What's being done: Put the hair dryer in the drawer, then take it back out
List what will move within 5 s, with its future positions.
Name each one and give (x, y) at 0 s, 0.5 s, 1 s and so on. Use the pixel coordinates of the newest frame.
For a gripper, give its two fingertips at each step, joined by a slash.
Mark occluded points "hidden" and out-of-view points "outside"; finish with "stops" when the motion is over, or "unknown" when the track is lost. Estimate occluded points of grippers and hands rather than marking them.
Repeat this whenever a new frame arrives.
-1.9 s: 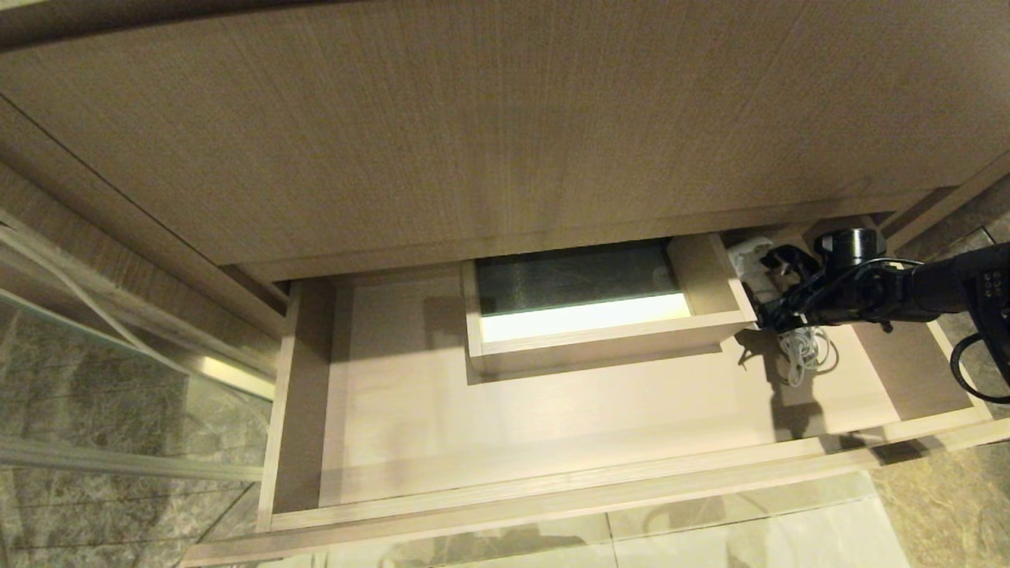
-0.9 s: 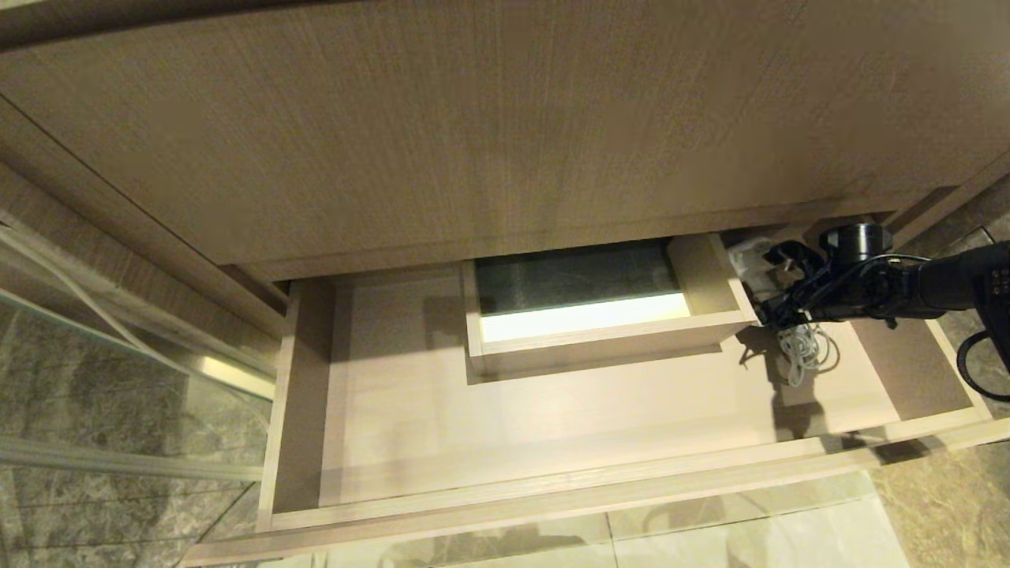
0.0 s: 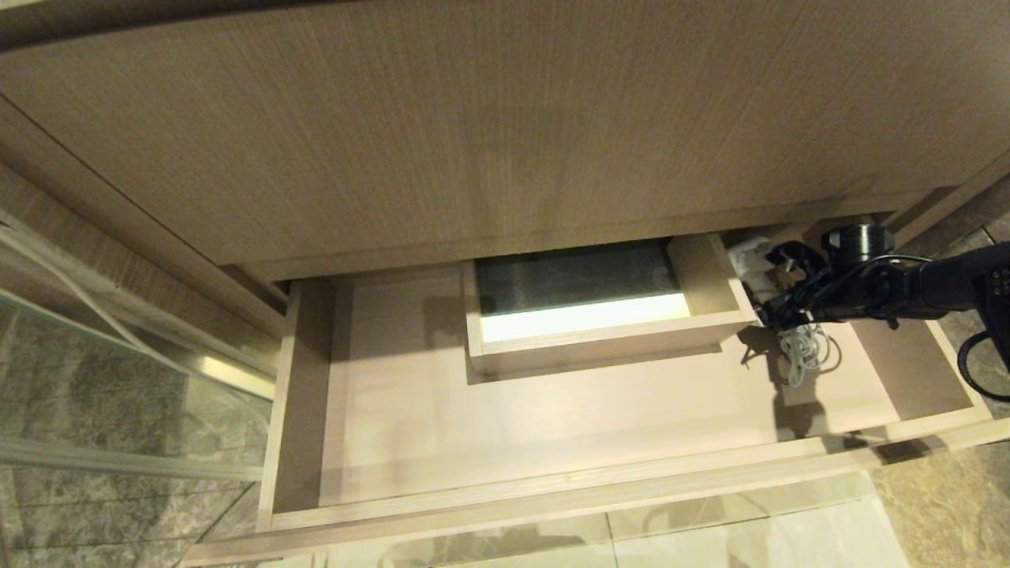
white hair dryer: (767, 287) (767, 287) (767, 287) (769, 287) (773, 287) (777, 286) (786, 284) (803, 283) (832, 284) (868, 278) (904, 273)
robot's right gripper: (742, 316)/(791, 298) (744, 316)/(793, 299) (744, 316)/(794, 299) (759, 311)/(783, 302) (762, 309)/(786, 301) (767, 302)/(791, 294) (780, 302)/(805, 293) (797, 298)/(822, 288) (848, 315)/(871, 301) (858, 308)/(882, 293) (953, 319)/(984, 297)

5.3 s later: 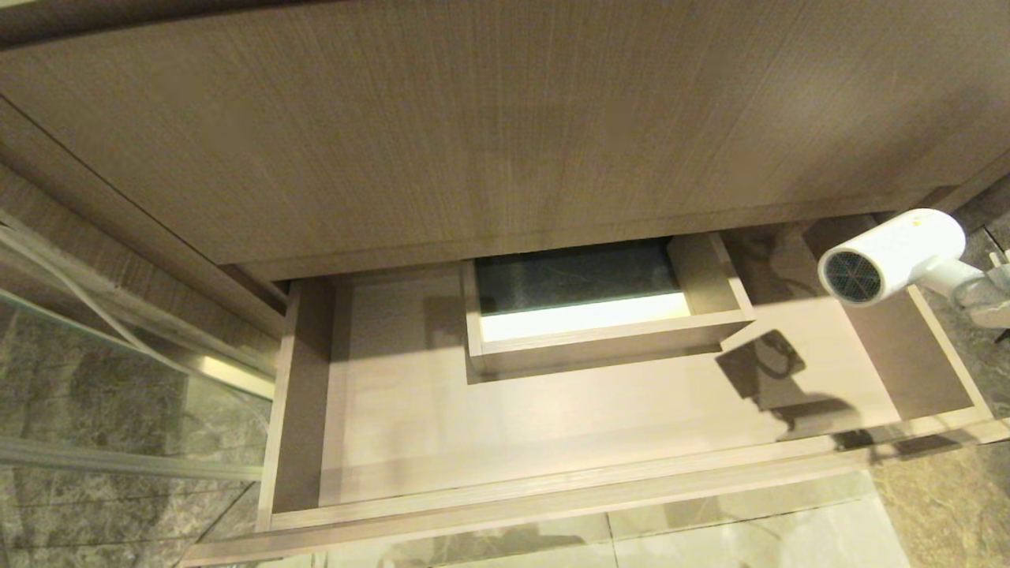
white hair dryer: (923, 270) (981, 230) (1002, 107) (1005, 95) hidden hidden hidden hidden hidden hidden hidden
robot's right gripper: (973, 313)/(1006, 289) outside outside outside outside stops

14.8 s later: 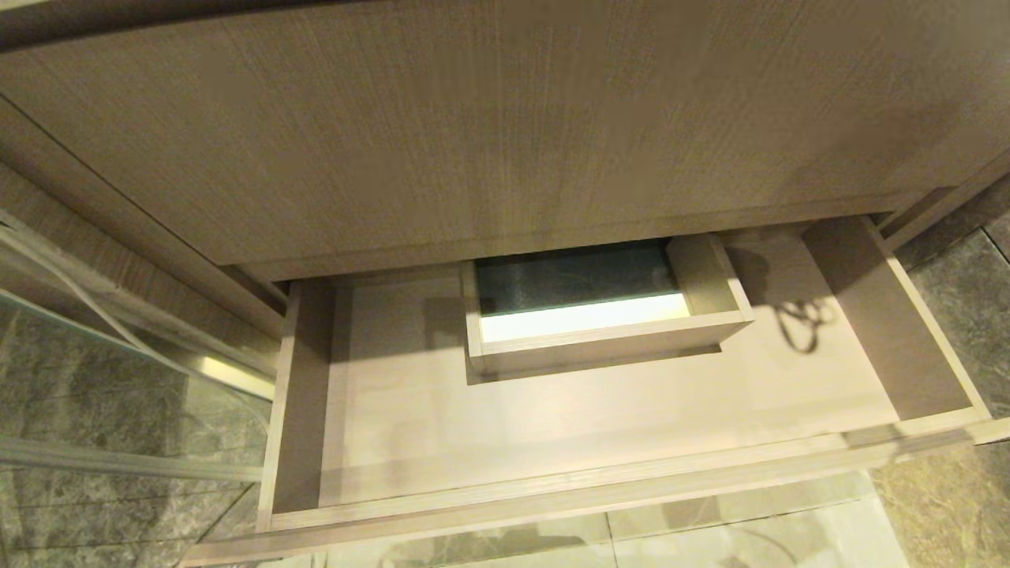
robot's right gripper: outside outside outside outside outside outside outside outside outside outside (984, 478)/(986, 477)

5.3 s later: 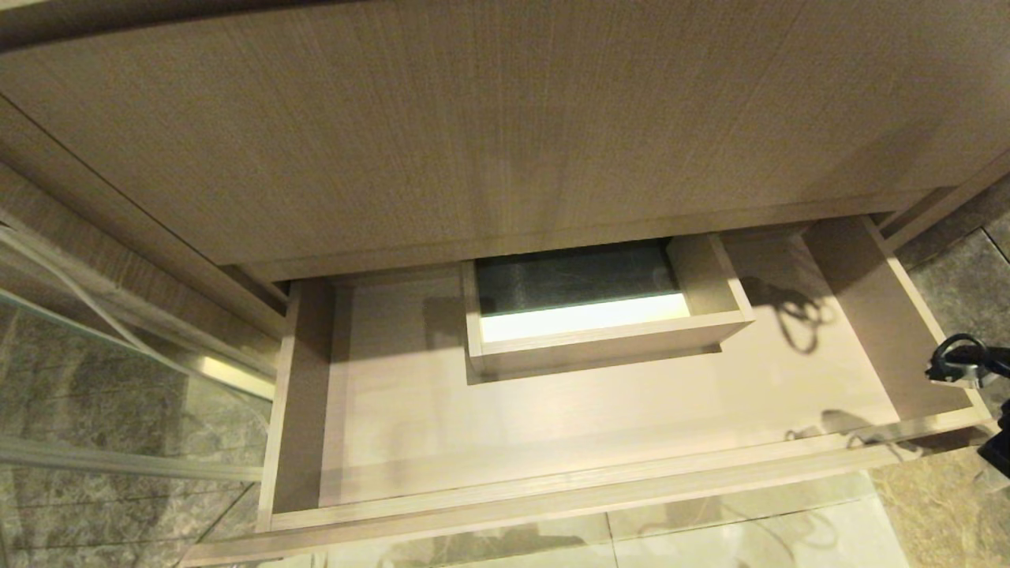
light wooden drawer: (608, 379) (608, 379) (608, 379) (608, 379) (602, 363) (589, 310) (578, 267) (574, 248) stops
robot's right gripper: (980, 487)/(982, 486) (983, 497)/(984, 496) (973, 505)/(974, 503) (949, 480)/(950, 479) (930, 442)/(931, 441) (916, 384)/(917, 383) (897, 294)/(898, 293) (890, 258)/(892, 257) (847, 269)/(848, 268) (831, 260)/(833, 259) (818, 266)/(819, 265)

